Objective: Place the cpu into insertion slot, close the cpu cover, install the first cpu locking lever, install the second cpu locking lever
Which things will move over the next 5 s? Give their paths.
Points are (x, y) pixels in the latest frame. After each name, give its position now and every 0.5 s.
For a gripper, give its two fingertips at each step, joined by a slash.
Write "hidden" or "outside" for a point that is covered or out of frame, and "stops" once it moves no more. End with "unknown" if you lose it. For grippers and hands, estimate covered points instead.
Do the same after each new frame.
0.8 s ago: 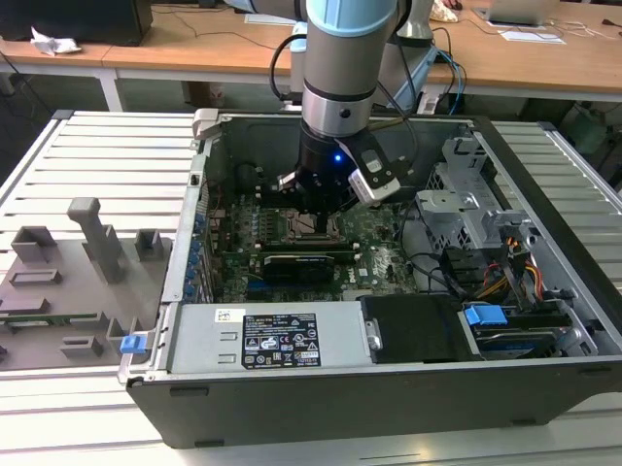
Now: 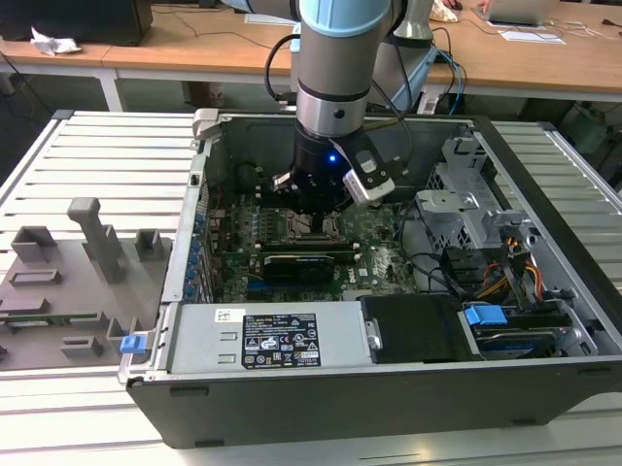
metal CPU locking lever: (318, 233) (317, 233) (316, 234) (315, 234) (313, 235) (310, 235) (308, 237) (307, 238) (305, 239) stops
gripper: (317, 230)/(316, 230) (316, 231)/(316, 231) (315, 232)/(314, 232) (312, 233)/(312, 233) (308, 233)/(307, 233) (304, 235)/(303, 235) (300, 236)/(299, 236) (299, 238)/(298, 238) (298, 241)/(298, 241) (294, 243)/(293, 243) (289, 245)/(289, 245)

